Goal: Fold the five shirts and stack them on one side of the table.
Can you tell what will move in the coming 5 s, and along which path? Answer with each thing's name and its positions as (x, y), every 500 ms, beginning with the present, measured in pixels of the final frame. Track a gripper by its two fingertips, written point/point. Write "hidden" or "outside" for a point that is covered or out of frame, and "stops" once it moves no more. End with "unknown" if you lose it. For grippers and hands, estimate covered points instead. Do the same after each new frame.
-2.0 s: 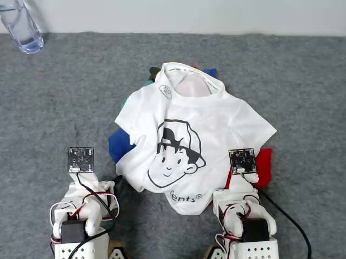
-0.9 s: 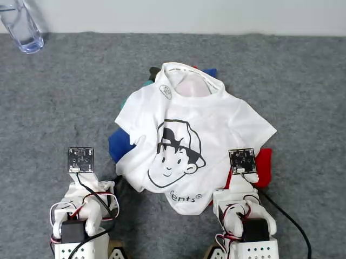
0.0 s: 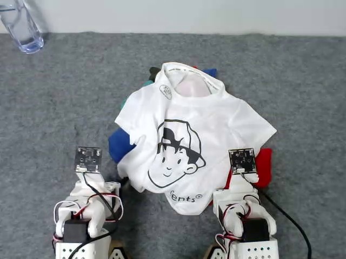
white printed shirt: (187, 138) (187, 138) (187, 138) (187, 138) (187, 138) (187, 138) (187, 138) (187, 138) (130, 134) (73, 129) (19, 165)
red shirt: (214, 147) (214, 147) (214, 147) (214, 147) (214, 147) (213, 147) (213, 147) (212, 147) (175, 160) (138, 173) (91, 184)
blue shirt: (161, 121) (161, 121) (161, 121) (161, 121) (161, 121) (161, 121) (161, 121) (161, 121) (116, 119) (70, 116) hidden
dark green printed shirt: (181, 111) (181, 111) (181, 111) (181, 111) (181, 111) (181, 111) (181, 111) (181, 111) (152, 114) (124, 117) (122, 119)
left gripper: (128, 179)/(97, 181) (131, 180)/(104, 177) (134, 182)/(110, 173) (125, 162)/(95, 155) (116, 149)/(89, 141) (122, 144)/(101, 137) (137, 145)/(125, 140) (152, 146)/(149, 143) (86, 138)/(82, 136) (19, 129)/(15, 128) outside

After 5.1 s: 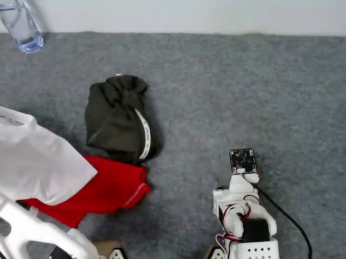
red shirt: (81, 186) (81, 186) (81, 186) (81, 186) (81, 186) (80, 186) (73, 185) (43, 165) (29, 160) stops
left gripper: outside outside outside (92, 157)/(50, 144) (138, 196)/(114, 169) (138, 190)/(125, 174) (116, 161)/(112, 158) outside outside outside outside
right gripper: (243, 181)/(238, 181) (243, 181)/(238, 181) (243, 181)/(238, 181) (242, 181)/(236, 182) (237, 182)/(232, 183) (244, 181)/(239, 181) (245, 181)/(240, 181) (245, 181)/(240, 181) (245, 181)/(240, 181) (246, 173)/(238, 178) (248, 159)/(234, 174)

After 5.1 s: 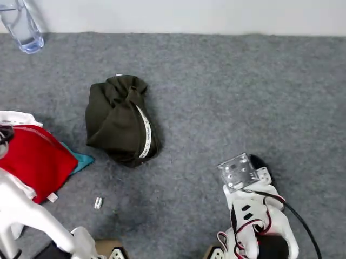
dark green printed shirt: (122, 120) (122, 120) (122, 120) (122, 120) (122, 120) (131, 115) (153, 120) (179, 128) (204, 136) stops
left gripper: outside outside (15, 166)/(1, 172) (11, 173)/(0, 179) (11, 174)/(0, 179) (11, 174)/(0, 179) (13, 170)/(0, 175) (16, 165)/(1, 171) (19, 161)/(2, 166) stops
right gripper: (249, 156)/(234, 173) (227, 154)/(211, 170) (191, 139)/(173, 155) (150, 135)/(135, 152) (141, 141)/(135, 147) (155, 124)/(152, 128) (190, 123)/(183, 128) (230, 126)/(218, 135) (269, 129)/(253, 141) (221, 158)/(207, 176) (197, 169)/(187, 183)

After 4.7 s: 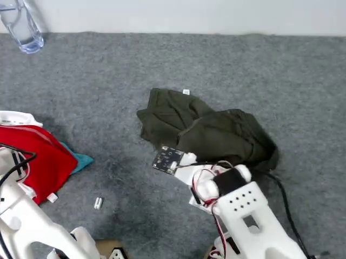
dark green printed shirt: (207, 136) (207, 136) (207, 136) (207, 133) (202, 118) (194, 103) (194, 91) (202, 97) (205, 117) (207, 138) (206, 138)
left gripper: (19, 161)/(2, 166) (19, 161)/(2, 166) (19, 161)/(2, 166) (19, 161)/(2, 166) (38, 152)/(9, 151) (72, 136)/(39, 133) (114, 136)/(81, 124) (122, 124)/(82, 112) (144, 148)/(115, 131) (168, 175)/(150, 154) (179, 170)/(163, 151)
right gripper: (201, 170)/(188, 190) (195, 168)/(187, 179) (188, 165)/(185, 168) (195, 141)/(191, 145) (206, 93)/(202, 97) (212, 40)/(208, 44) (232, 6)/(226, 7) (248, 0)/(240, 0) (235, 28)/(229, 29) (221, 57)/(216, 60) (230, 58)/(226, 61)

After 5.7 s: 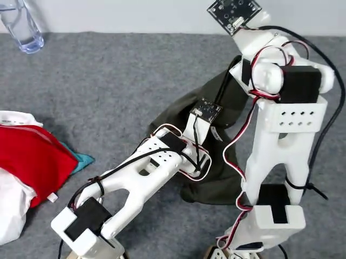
dark green printed shirt: (204, 138) (204, 138) (204, 138) (203, 138) (202, 139) (202, 140) stops
left gripper: (195, 163)/(182, 147) (187, 153)/(179, 145) (183, 151)/(179, 147) (170, 153)/(167, 150) (154, 155)/(150, 152) (147, 168)/(140, 157) (154, 195)/(137, 168) (162, 208)/(140, 178) (173, 203)/(154, 179) (170, 191)/(161, 176) (164, 177)/(161, 174)
right gripper: (243, 58)/(240, 62) (245, 58)/(241, 62) (245, 58)/(242, 62) (250, 59)/(247, 63) (257, 61)/(253, 64) (259, 62)/(256, 65) (256, 64)/(253, 68) (251, 67)/(247, 70) (246, 67)/(242, 70) (244, 67)/(241, 70) (249, 67)/(245, 70)

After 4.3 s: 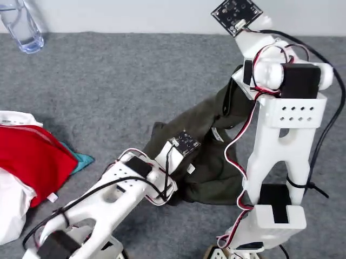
dark green printed shirt: (200, 144) (200, 143) (201, 139) (199, 124) (186, 95) (187, 101) (190, 149) (192, 154) (192, 135) (192, 115) (191, 108)
left gripper: (174, 197)/(161, 176) (165, 180)/(162, 177) (154, 163)/(151, 160) (104, 110)/(100, 107) (34, 61)/(29, 61) (8, 53)/(2, 54) (21, 105)/(14, 106) (46, 124)/(39, 123) (73, 93)/(68, 91) (101, 58)/(97, 55) (120, 52)/(113, 44)
right gripper: (244, 67)/(241, 70) (244, 67)/(241, 70) (258, 63)/(254, 66) (284, 45)/(280, 48) (327, 24)/(321, 27) outside outside (345, 73)/(338, 76) (313, 50)/(307, 53) (279, 26)/(274, 29) (258, 23)/(250, 29)

